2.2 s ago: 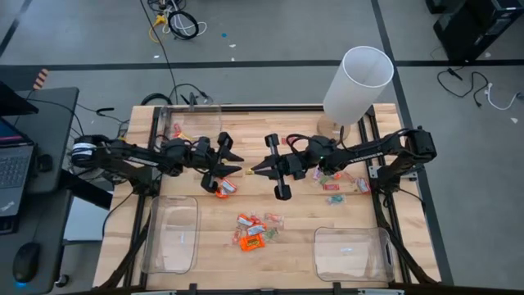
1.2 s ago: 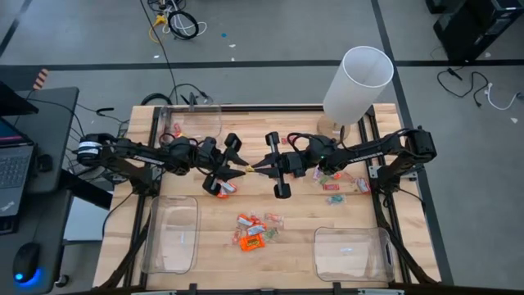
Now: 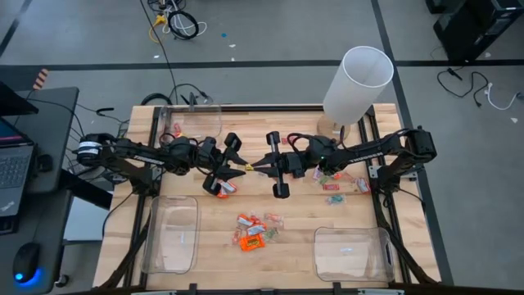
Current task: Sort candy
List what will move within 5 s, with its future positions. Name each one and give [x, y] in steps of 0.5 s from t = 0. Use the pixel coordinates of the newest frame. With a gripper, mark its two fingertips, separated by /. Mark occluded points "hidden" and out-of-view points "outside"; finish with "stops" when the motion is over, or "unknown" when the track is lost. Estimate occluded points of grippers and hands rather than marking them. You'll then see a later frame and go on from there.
yellow wrapped candy: [249, 168] [248, 168] [248, 168] [247, 162] [245, 153] [240, 150] [240, 140] hidden hidden hidden hidden
robot's left gripper: [249, 165]/[245, 173] [248, 167]/[246, 170] [247, 170]/[246, 170] [244, 168]/[244, 168] [244, 155]/[244, 155] [241, 154]/[241, 154] [238, 143]/[238, 143] [252, 141]/[252, 141] [218, 132]/[218, 132] [194, 127]/[194, 127] [182, 132]/[182, 132]
robot's right gripper: [248, 168]/[248, 168] [247, 167]/[247, 167] [247, 168]/[247, 166] [246, 162]/[246, 155] [246, 162]/[246, 154] [246, 163]/[246, 151] [254, 158]/[255, 146] [261, 160]/[262, 149] stops

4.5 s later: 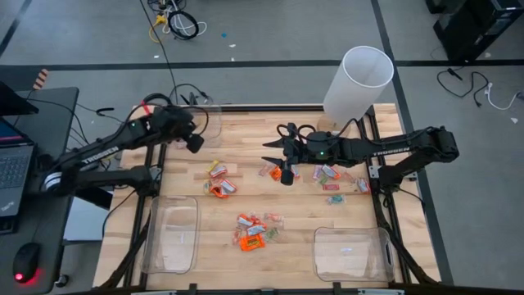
robot's left gripper: [194, 127]/[194, 127] [182, 132]/[182, 132] [184, 135]/[184, 135] [181, 131]/[184, 133] [186, 117]/[190, 120] [207, 113]/[210, 117] [219, 127]/[221, 131] stops
robot's right gripper: [262, 158]/[263, 147] [262, 158]/[263, 147] [263, 158]/[264, 148] [263, 155]/[266, 145] [264, 152]/[266, 143] [268, 149]/[271, 140] [274, 140]/[278, 132] [268, 142]/[273, 135] [274, 141]/[279, 134] [283, 141]/[290, 136] [280, 138]/[286, 135]

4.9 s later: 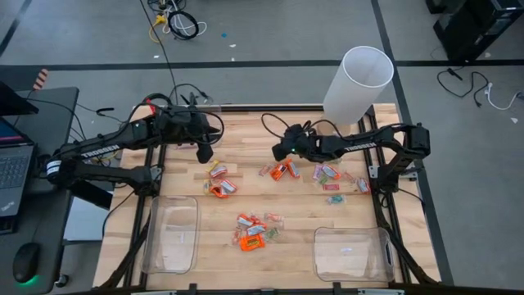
robot's right gripper: [281, 139]/[288, 136] [278, 144]/[283, 142] [281, 143]/[286, 141] [271, 153]/[276, 150] [271, 148]/[275, 145] [280, 148]/[283, 142] [281, 149]/[285, 139] [282, 149]/[286, 139] [285, 150]/[289, 141] [284, 152]/[289, 143] [285, 151]/[287, 147]

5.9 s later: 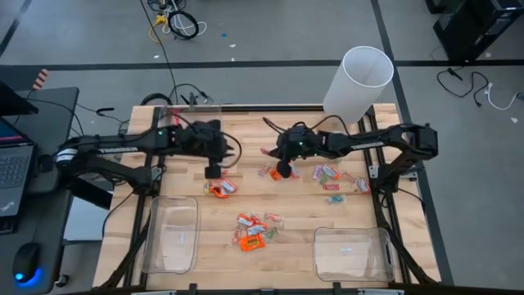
pink wrapped candy: [267, 152] [260, 170] [258, 173] [257, 174] [257, 174] [256, 174] hidden hidden hidden hidden hidden
robot's left gripper: [234, 150]/[234, 155] [250, 162]/[249, 167] [253, 168]/[251, 173] [253, 167]/[252, 173] [253, 170]/[252, 172] [253, 170]/[253, 170] [248, 166]/[248, 166] [227, 146]/[227, 146] [198, 120]/[198, 120] [187, 120]/[187, 120] [189, 126]/[189, 126]
robot's right gripper: [268, 156]/[268, 156] [260, 174]/[260, 174] [259, 174]/[259, 174] [259, 176]/[259, 176] [259, 176]/[259, 176] [259, 176]/[259, 175] [261, 178]/[260, 175] stops

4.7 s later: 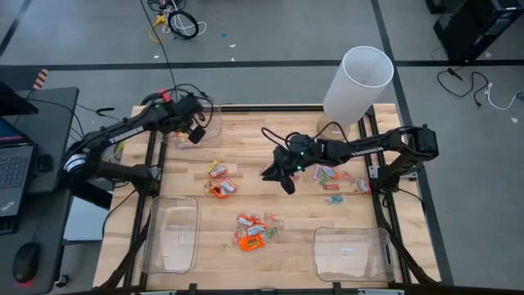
robot's left gripper: [186, 121]/[186, 121] [189, 128]/[190, 128] [189, 127]/[191, 129] [191, 125]/[192, 126] [207, 118]/[208, 120] [220, 137]/[221, 140] [224, 151]/[224, 153] stops
robot's right gripper: [263, 180]/[262, 177] [262, 180]/[262, 176] [262, 180]/[262, 176] [262, 174]/[262, 170] [263, 177]/[264, 173] [271, 177]/[271, 173] [287, 174]/[289, 170] [309, 172]/[312, 169] [316, 170]/[319, 168] [315, 172]/[319, 170] [313, 174]/[319, 170]

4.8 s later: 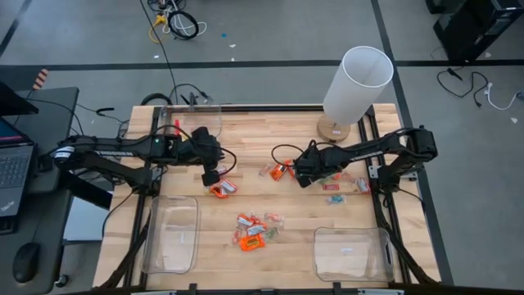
light purple wrapped candy: hidden hidden hidden hidden hidden hidden hidden hidden [272, 183] [266, 185] [261, 187]
robot's left gripper: [224, 155]/[225, 157] [224, 155]/[225, 157] [225, 154]/[225, 157] [225, 154]/[225, 157] [225, 154]/[226, 157] [225, 154]/[226, 157] [226, 154]/[227, 156] [227, 154]/[227, 156] [232, 155]/[232, 158] [237, 160]/[237, 162] [249, 172]/[249, 174]
robot's right gripper: [313, 173]/[319, 170] [314, 175]/[320, 172] [313, 176]/[319, 172] [314, 175]/[318, 173] [314, 175]/[317, 173] [311, 177]/[314, 174] [295, 178]/[298, 176] [284, 182]/[287, 179] [272, 185]/[273, 182] [264, 187]/[264, 183] [261, 189]/[260, 186]

